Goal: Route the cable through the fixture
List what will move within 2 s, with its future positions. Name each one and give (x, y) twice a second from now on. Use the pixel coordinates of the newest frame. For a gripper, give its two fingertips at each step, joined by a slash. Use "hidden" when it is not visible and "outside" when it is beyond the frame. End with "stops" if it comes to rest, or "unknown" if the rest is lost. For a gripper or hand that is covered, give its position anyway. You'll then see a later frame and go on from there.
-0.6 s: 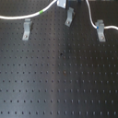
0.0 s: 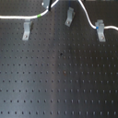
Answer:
white cable with colored bands: (56, 3) (56, 3) (56, 3) (58, 3) (58, 3)
robot gripper: outside outside outside (64, 4)/(65, 2) (62, 6)/(63, 3)

